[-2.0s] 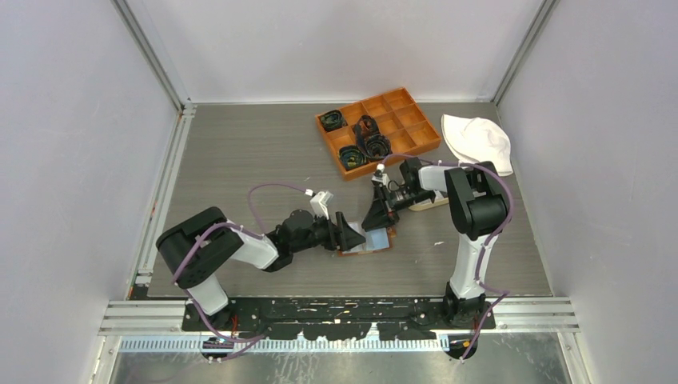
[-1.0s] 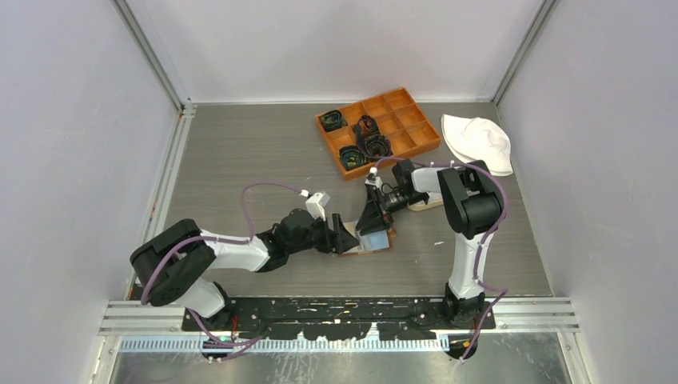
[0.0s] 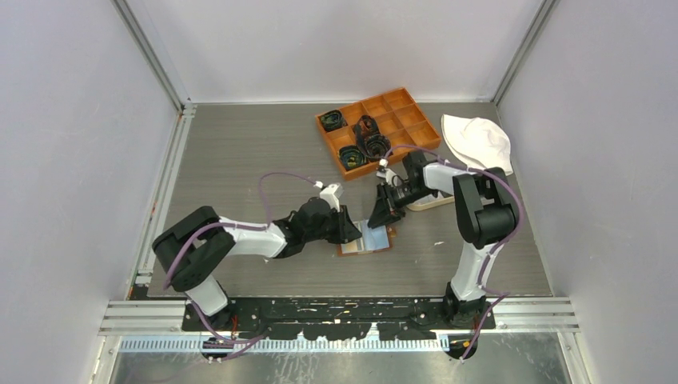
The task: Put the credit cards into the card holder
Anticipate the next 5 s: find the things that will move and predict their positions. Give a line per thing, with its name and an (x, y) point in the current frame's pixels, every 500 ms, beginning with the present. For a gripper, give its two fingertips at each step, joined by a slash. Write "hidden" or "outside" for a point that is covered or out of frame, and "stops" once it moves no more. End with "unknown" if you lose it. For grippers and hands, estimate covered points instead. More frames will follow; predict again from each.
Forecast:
robot's left gripper: (357, 234)/(361, 234) (372, 225)/(378, 227) (342, 186)/(366, 203) (348, 196)/(371, 210) (366, 186)/(393, 208) (365, 189)/(391, 212) (362, 192)/(388, 214) stops
robot's right gripper: (368, 225)/(371, 227) (395, 195)/(407, 187) (404, 171)/(422, 164) (418, 178)/(430, 179) (418, 183)/(429, 184) (419, 187)/(428, 189) (421, 188)/(429, 189) (417, 187)/(424, 189) (414, 185)/(419, 187) (411, 185)/(415, 187) (408, 190)/(413, 193)

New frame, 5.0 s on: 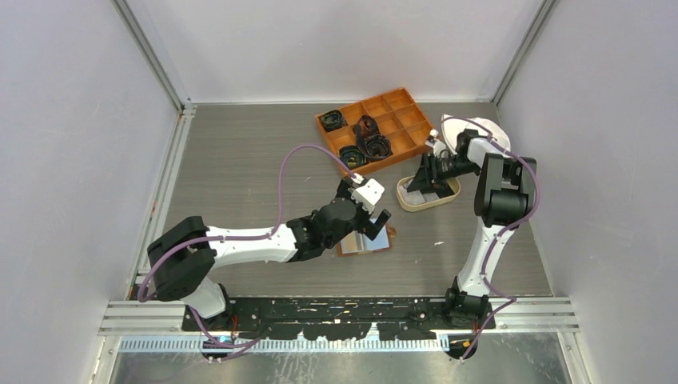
black credit card: (443, 187) (443, 187) (442, 187) (441, 187) (441, 186) (440, 184) (440, 182) (431, 179) (420, 177) (408, 175) (403, 177)
robot's left gripper: (360, 193)/(385, 215) (360, 193)/(385, 215) (360, 193)/(385, 215) (360, 193)/(385, 215) (360, 192)/(385, 214) (359, 192)/(385, 214) (359, 191)/(386, 213) (355, 198)/(379, 218) (361, 208)/(372, 218) (378, 195)/(387, 204) (395, 187)/(402, 194)
robot's right gripper: (408, 190)/(413, 193) (408, 194)/(409, 195) (416, 191)/(416, 191) (414, 191)/(417, 193) (419, 190)/(421, 191) (427, 190)/(427, 190) (439, 181)/(439, 181) (428, 177)/(428, 177) (410, 177)/(410, 177) (405, 176)/(405, 176) (401, 177)/(401, 177)

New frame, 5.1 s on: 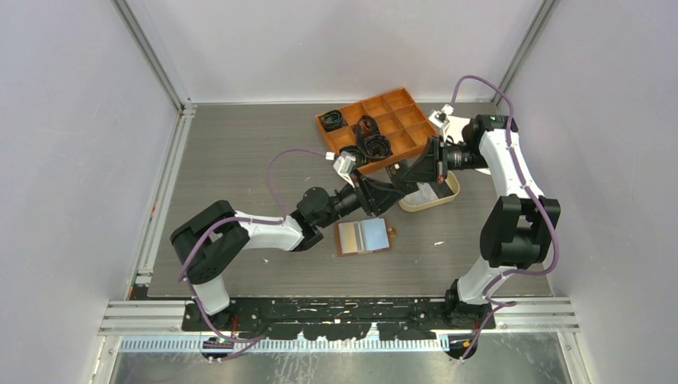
black credit card: (402, 177) (398, 181) (377, 205) (370, 224) stops
robot's left gripper: (398, 187)/(404, 193) (399, 196)/(400, 197) (372, 218)/(372, 219) (363, 239)/(363, 240) (362, 241)/(362, 241) (361, 240)/(361, 240) (336, 227)/(343, 234) (325, 239)/(337, 240) (329, 238)/(342, 237) stops
robot's right gripper: (401, 178)/(401, 178) (400, 185)/(399, 178) (410, 202)/(423, 180) (387, 213)/(394, 188) (376, 217)/(378, 206) (374, 217)/(374, 217) stops

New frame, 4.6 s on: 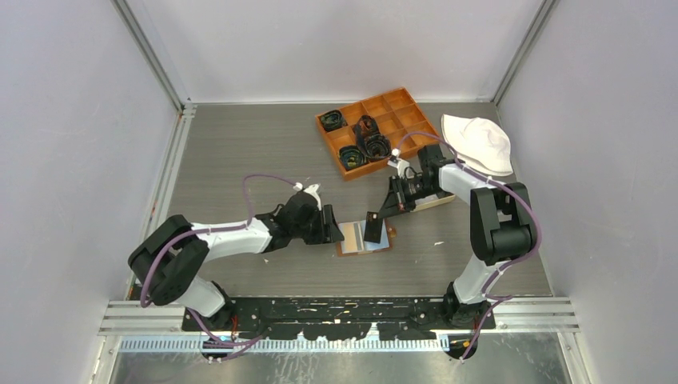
robot's right gripper: (379, 217)/(379, 217) (377, 219)/(377, 219) (375, 222)/(375, 222) (375, 223)/(375, 223) (376, 219)/(376, 219) (377, 218)/(377, 218) (373, 218)/(373, 218) (373, 224)/(373, 224) (370, 226)/(370, 226) (366, 226)/(366, 226) (363, 226)/(364, 226)

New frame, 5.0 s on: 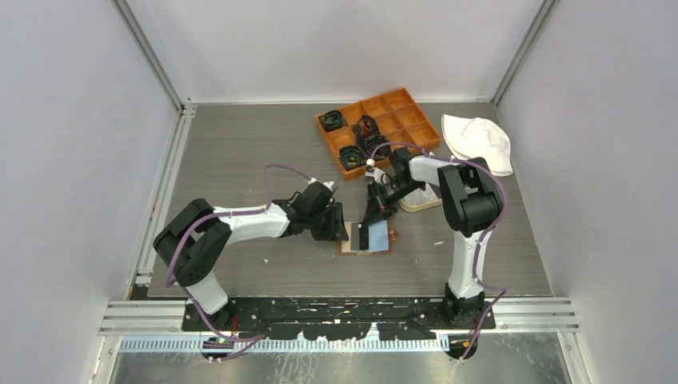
robot's left gripper: (337, 239)/(348, 238) (360, 238)/(370, 240) (376, 245)/(385, 247) (369, 239)/(380, 240) (363, 236)/(374, 237) (355, 228)/(366, 231) (319, 234)/(333, 234) (329, 238)/(342, 238) (338, 238)/(349, 237) (330, 238)/(343, 238) (328, 236)/(343, 233)

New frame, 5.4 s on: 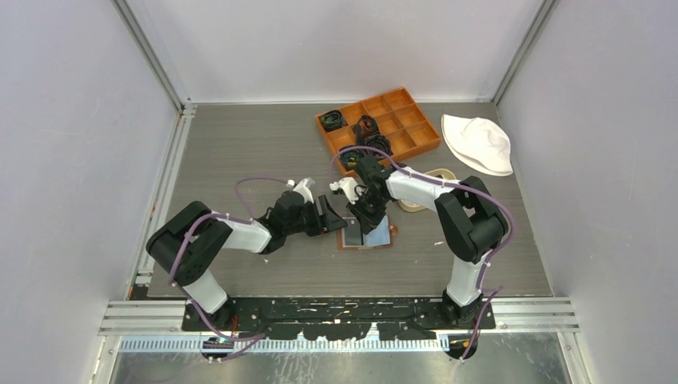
brown card holder with blue sleeves: (366, 232) (366, 233) (366, 234) (358, 234) (347, 234) (341, 235) (342, 236) (345, 238) (351, 238) stops
black credit card: (353, 232) (352, 232) (352, 233) (346, 234) (336, 234) (331, 235) (331, 237) (331, 239) hidden hidden hidden
robot's left gripper: (332, 226)/(345, 223) (341, 220)/(348, 218) (345, 232)/(348, 230) (341, 234)/(342, 233) (325, 231)/(327, 230) (323, 233)/(325, 233) (323, 233)/(326, 233) (325, 236)/(334, 233) (346, 237)/(354, 235) (353, 234)/(362, 231) (349, 233)/(355, 232)
robot's right gripper: (365, 232)/(365, 232) (365, 233)/(365, 233) (364, 233)/(364, 233) (366, 230)/(367, 229) (370, 227)/(377, 217) (363, 236)/(370, 223) (365, 229)/(366, 227) (362, 228)/(364, 226) stops

